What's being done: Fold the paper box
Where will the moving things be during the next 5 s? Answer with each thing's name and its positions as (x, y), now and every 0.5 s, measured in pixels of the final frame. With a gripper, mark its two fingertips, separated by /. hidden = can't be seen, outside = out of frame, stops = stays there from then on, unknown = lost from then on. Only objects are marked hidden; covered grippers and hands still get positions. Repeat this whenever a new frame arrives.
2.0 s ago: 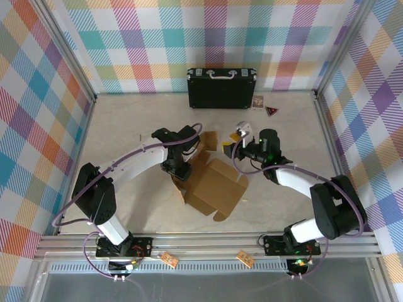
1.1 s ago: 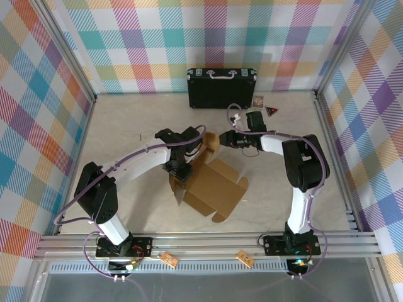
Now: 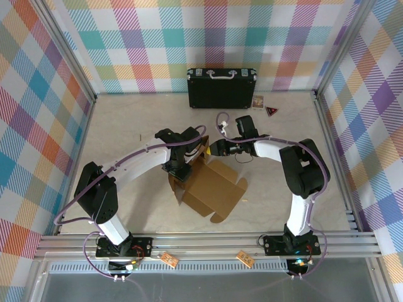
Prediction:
robot's right gripper: (206, 152)/(208, 152) (205, 151)/(208, 151) (208, 139)/(211, 138) (212, 132)/(216, 134) (207, 131)/(210, 135) (201, 138)/(204, 142) (204, 139)/(208, 143) (207, 147)/(210, 150) (205, 154)/(208, 156) (209, 162)/(212, 163) (211, 168)/(214, 166)

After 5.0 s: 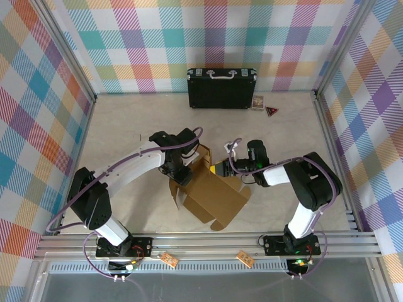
robot's right gripper: (211, 168)/(214, 166) (207, 160)/(210, 156) (205, 158)/(209, 153) (201, 159)/(204, 154) (204, 156)/(208, 150) (204, 157)/(206, 153) (204, 159)/(206, 155) (205, 156)/(206, 155) (204, 158)/(205, 155) (205, 155)/(206, 155) (205, 154)/(206, 153)

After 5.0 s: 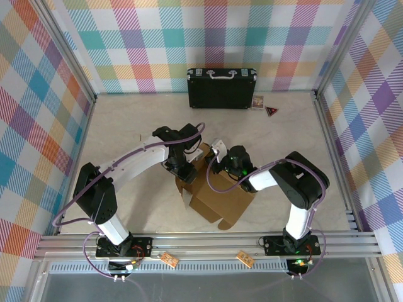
brown cardboard box: (213, 186) (215, 184) (217, 183) (217, 182) (215, 183) (207, 181) (203, 182) (202, 185) (201, 187) stops
robot's left gripper: (181, 175)/(189, 180) (182, 174)/(190, 180) (184, 170)/(192, 176) (186, 168)/(194, 174) (183, 165)/(191, 173) (181, 155)/(185, 164) stops
robot's right gripper: (205, 154)/(206, 153) (205, 160)/(211, 153) (210, 160)/(218, 151) (212, 159)/(220, 151) (215, 166)/(223, 153) (220, 166)/(228, 148) (223, 152)/(224, 131) (223, 156)/(222, 136) (220, 157)/(217, 137) (216, 162)/(213, 146) (214, 159)/(212, 149)

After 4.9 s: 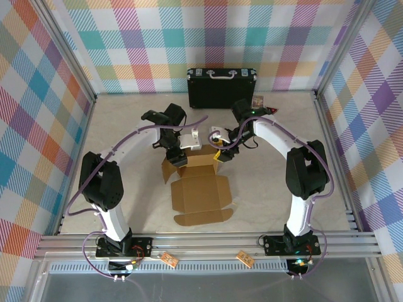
robot's left gripper: (182, 153)/(184, 163) (182, 146)/(185, 159) (144, 122)/(165, 131) (141, 150)/(154, 150) (160, 160)/(171, 161) (170, 166)/(180, 169) (174, 163)/(185, 167) (176, 159)/(187, 162) (177, 156)/(188, 159) (178, 153)/(187, 155) (181, 153)/(182, 153)

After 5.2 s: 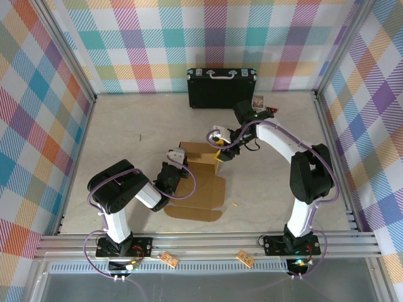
brown cardboard box: (196, 182) (198, 182) (197, 180) (196, 180) (200, 182) (198, 187) (199, 185) (199, 184) (200, 182) (196, 169) (196, 159)
robot's left gripper: (180, 153)/(182, 153) (176, 150)/(183, 151) (179, 150)/(182, 150) (180, 149)/(181, 149) (168, 152)/(184, 153) (168, 165)/(182, 167) (164, 154)/(180, 155) (158, 150)/(176, 149) (161, 143)/(180, 143) (139, 164)/(158, 157) (144, 189)/(161, 179)
robot's right gripper: (216, 158)/(215, 149) (216, 157)/(216, 148) (216, 157)/(216, 148) (216, 157)/(216, 148) (217, 158)/(218, 149) (216, 160)/(216, 151) (216, 159)/(217, 150) (216, 158)/(217, 150) (216, 158)/(216, 149) (217, 151)/(221, 144) (227, 147)/(235, 144)

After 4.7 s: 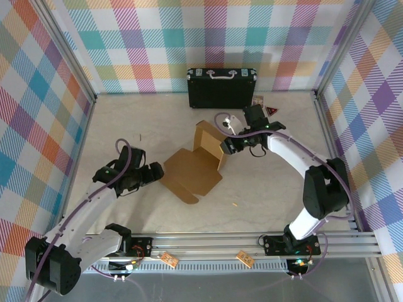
robot's left gripper: (140, 180)/(158, 172) (150, 190)/(165, 179) (162, 177)/(168, 172) (165, 160)/(165, 160) (161, 152)/(161, 152) (183, 145)/(183, 146) (184, 148)/(184, 148) (187, 144)/(187, 145) (188, 133)/(190, 143) (152, 123)/(169, 133) (145, 158)/(162, 160)
robot's right gripper: (222, 147)/(228, 142) (226, 150)/(234, 149) (225, 156)/(232, 156) (222, 163)/(233, 165) (225, 158)/(241, 157) (225, 156)/(237, 148) (221, 158)/(230, 147) (219, 159)/(228, 146) (216, 156)/(222, 145) (215, 150)/(225, 137) (215, 145)/(218, 139)

